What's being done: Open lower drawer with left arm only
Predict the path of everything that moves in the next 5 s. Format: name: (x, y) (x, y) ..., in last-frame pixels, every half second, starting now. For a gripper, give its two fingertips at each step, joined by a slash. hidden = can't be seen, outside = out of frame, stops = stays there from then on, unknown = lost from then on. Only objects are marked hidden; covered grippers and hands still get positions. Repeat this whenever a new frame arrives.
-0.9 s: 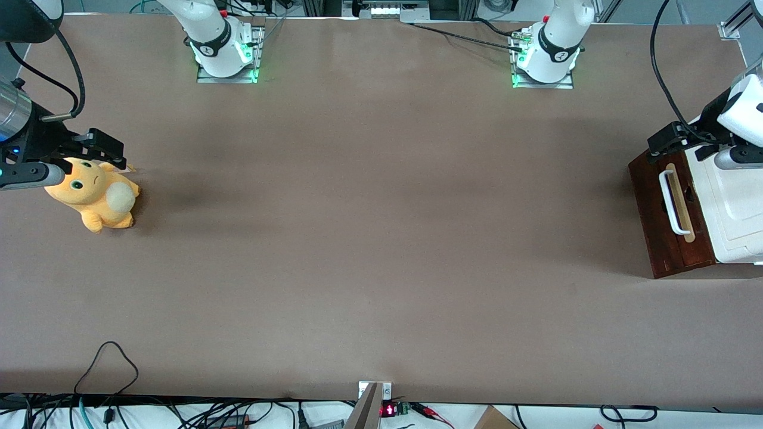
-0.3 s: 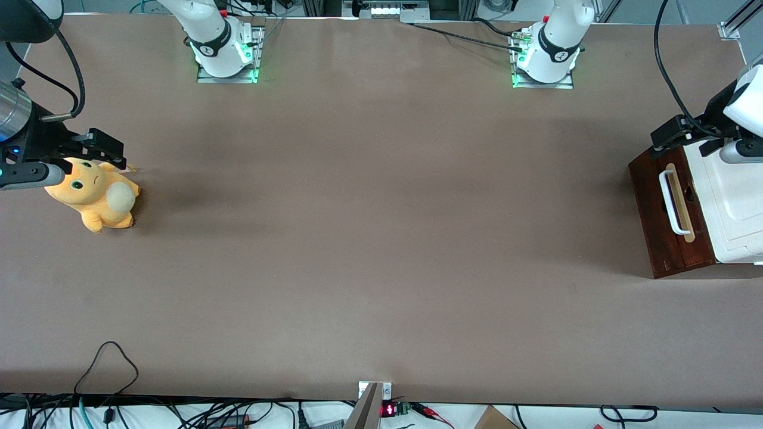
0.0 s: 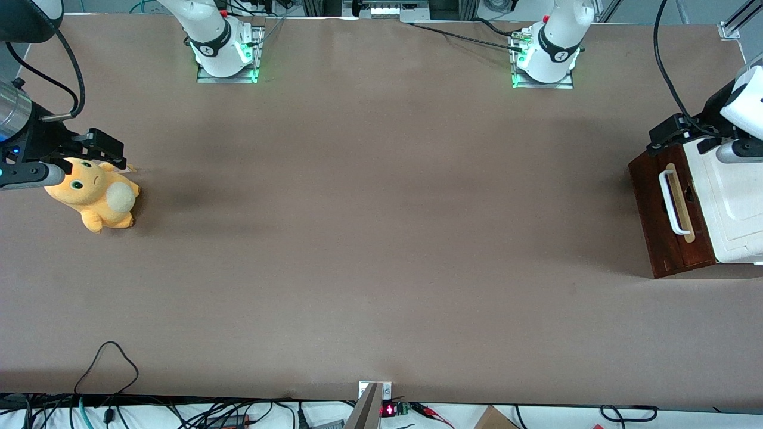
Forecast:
gripper: (650, 152)/(697, 150) (646, 152)/(692, 150) (661, 161)/(717, 157) (651, 181)/(698, 168) (650, 196)/(687, 186) (656, 200)/(686, 192) (655, 206)/(682, 198) (665, 204)/(688, 195) (671, 202)/(684, 197) (675, 200)/(685, 196) (677, 199)/(683, 197)

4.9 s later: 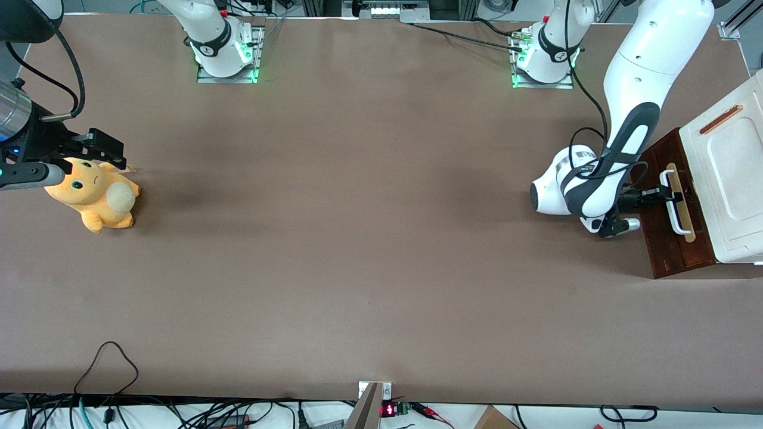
dark wooden drawer with white handle: (713, 200) (713, 200) (704, 201) (691, 202) (678, 204) stops
gripper: (677, 199)/(683, 197) (677, 199)/(682, 197) (668, 202)/(673, 200) (654, 203)/(659, 201) (640, 204)/(645, 202) (613, 216)/(632, 211) (591, 221)/(631, 211) (595, 193)/(641, 185) (611, 165)/(658, 164) stops

